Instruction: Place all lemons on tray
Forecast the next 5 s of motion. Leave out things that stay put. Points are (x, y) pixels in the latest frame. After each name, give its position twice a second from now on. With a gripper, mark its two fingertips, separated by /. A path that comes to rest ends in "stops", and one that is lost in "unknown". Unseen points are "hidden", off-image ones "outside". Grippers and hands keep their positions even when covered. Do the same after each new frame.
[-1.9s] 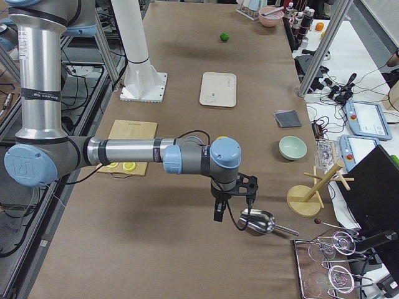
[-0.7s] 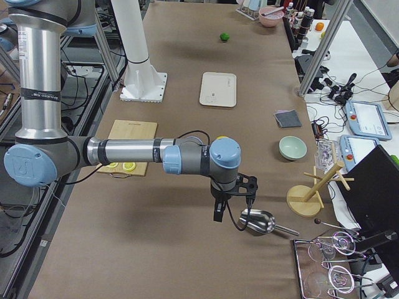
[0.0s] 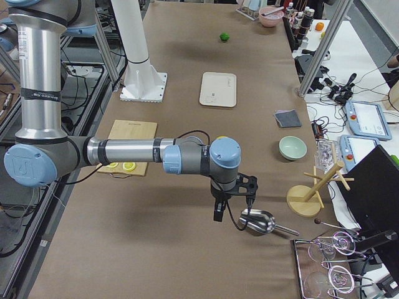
yellow lemon: (223, 143) (223, 143) (223, 143) (223, 143) (223, 143) (223, 143) (223, 143) (223, 143) (223, 142) (224, 140) (227, 132)
green lime: (224, 37) (224, 37) (224, 37) (224, 37) (224, 37) (225, 36) (226, 34) (228, 31) (230, 28) (237, 22) (242, 20)
robot's left gripper: outside/(215, 3) (214, 11)/(215, 17) (217, 19)/(218, 25) (225, 26)/(226, 32) (226, 29)/(226, 35) (223, 33)/(223, 38) (222, 35)/(222, 40) (221, 35)/(221, 38) (227, 27)/(227, 31) (235, 19)/(235, 23) (241, 14)/(241, 18)
robot's right gripper: (223, 196)/(219, 218) (223, 196)/(219, 218) (225, 185)/(222, 206) (232, 153)/(230, 171) (230, 132)/(229, 148) (222, 132)/(223, 146) (221, 135)/(222, 149) (223, 136)/(224, 150) (222, 137)/(223, 151) (222, 139)/(223, 149) (229, 127)/(229, 137)

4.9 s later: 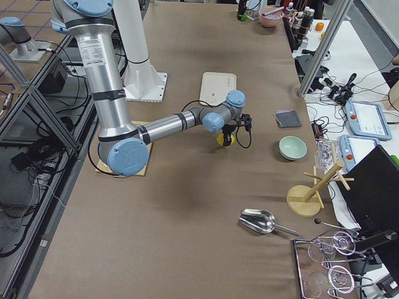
yellow lemon: (226, 139) (229, 114) (232, 92) (229, 93) (225, 94) (224, 95) (224, 95) hidden (224, 95) stops
green lime: (243, 17) (241, 26) (239, 34) hidden hidden hidden hidden hidden (223, 79) stops
robot's left gripper: (239, 16)/(240, 19) (241, 17)/(242, 20) (232, 35)/(233, 39) (226, 48)/(227, 52) (225, 56)/(226, 60) (224, 65)/(225, 69) (220, 74)/(222, 78) (219, 79)/(220, 83) (219, 74)/(221, 82) (225, 58)/(227, 66) (233, 35)/(233, 42)
robot's right gripper: (226, 132)/(227, 142) (234, 108)/(235, 117) (230, 89)/(230, 97) (223, 89)/(223, 97) (222, 87)/(222, 98) (230, 87)/(229, 100) (242, 98)/(240, 112) (246, 120)/(248, 134) (238, 154)/(242, 171) (229, 182)/(232, 204) (224, 188)/(226, 211)

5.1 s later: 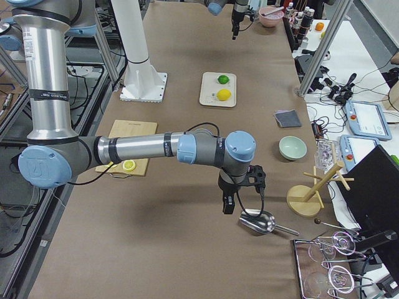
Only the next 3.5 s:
robot's left gripper: (233, 30)/(233, 37) (233, 14)/(232, 21) (228, 4)/(227, 10) outside/(218, 3) outside stops

